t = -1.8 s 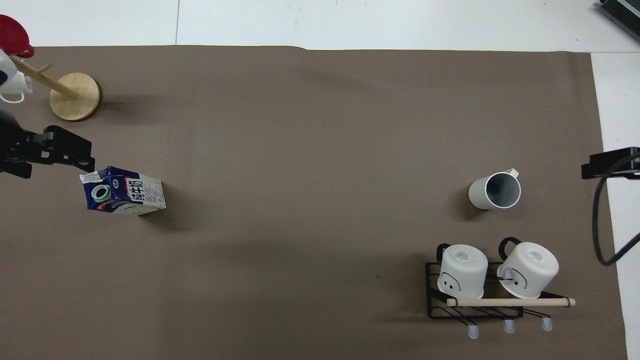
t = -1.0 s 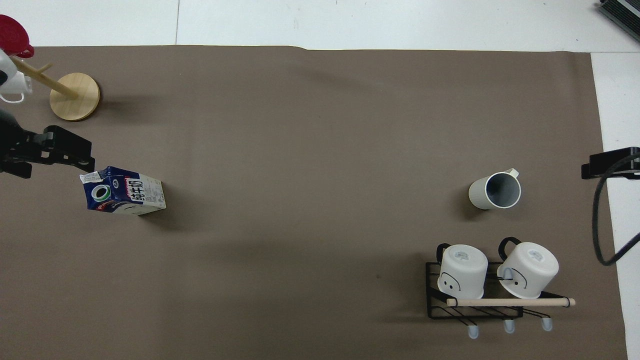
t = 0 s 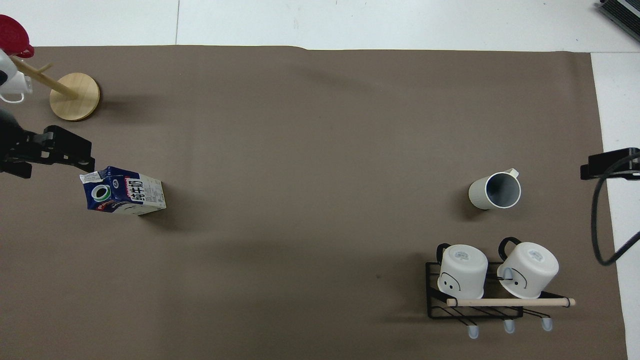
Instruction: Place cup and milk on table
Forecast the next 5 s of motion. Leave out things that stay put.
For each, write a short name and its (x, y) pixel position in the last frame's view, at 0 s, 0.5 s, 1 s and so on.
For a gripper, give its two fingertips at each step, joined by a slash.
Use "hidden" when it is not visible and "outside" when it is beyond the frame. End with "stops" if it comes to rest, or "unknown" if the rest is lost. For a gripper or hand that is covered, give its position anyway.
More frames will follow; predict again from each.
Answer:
robot's right gripper: outside/(586, 172) outside/(586, 172) outside/(586, 172) outside/(586, 172) outside/(585, 171) (622, 169)/(566, 166) (575, 175)/(526, 173) (527, 176)/(486, 176) (502, 178)/(465, 179) (496, 180)/(460, 182) (484, 182)/(467, 183)

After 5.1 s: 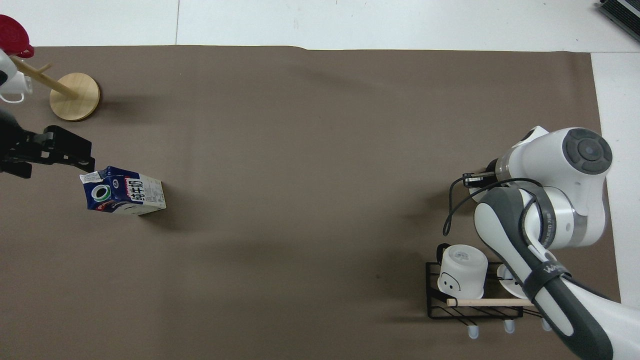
white cup with dark interior: (495, 191) (491, 178) (482, 160) (428, 166) (372, 176) hidden hidden hidden hidden (327, 189) (327, 189)
blue and white milk carton: (123, 191) (123, 191) (123, 191) (123, 191) (123, 191) (123, 191) (123, 191) (123, 191) (123, 191) (119, 193) (154, 185)
robot's left gripper: (88, 165)/(28, 171) (88, 165)/(28, 171) (88, 165)/(28, 171) (88, 165)/(28, 171) (86, 165)/(25, 171) (79, 167)/(19, 172) (92, 188)/(35, 190) (117, 190)/(69, 193) (121, 190)/(77, 193) (117, 190)/(91, 192) (134, 183)/(111, 186)
robot's right gripper: (481, 182)/(470, 183) (477, 176)/(475, 176) (471, 152)/(469, 151) (415, 157)/(413, 156) (360, 167)/(358, 166) (326, 174)/(325, 173) (318, 179)/(317, 178) (317, 183)/(313, 180) (330, 182)/(302, 162) (355, 169)/(320, 143) (432, 149)/(389, 133)

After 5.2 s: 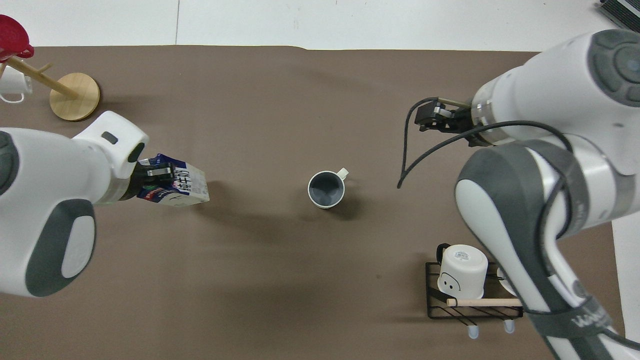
blue and white milk carton: (171, 181) (253, 197) (268, 198) (268, 195) (262, 191) stops
robot's left gripper: (167, 176)/(144, 180) (255, 194)/(232, 198) (273, 193)/(251, 197) (272, 189)/(250, 192) (266, 185)/(244, 188) (265, 185)/(243, 188) (270, 180)/(231, 186) (214, 170)/(161, 172) (115, 172)/(57, 170) (90, 195)/(29, 193) (88, 198)/(28, 197)
robot's right gripper: (465, 141)/(421, 127) (530, 133)/(480, 122) (590, 141)/(536, 134) outside/(587, 158) outside/(603, 177) outside/(586, 183) stops

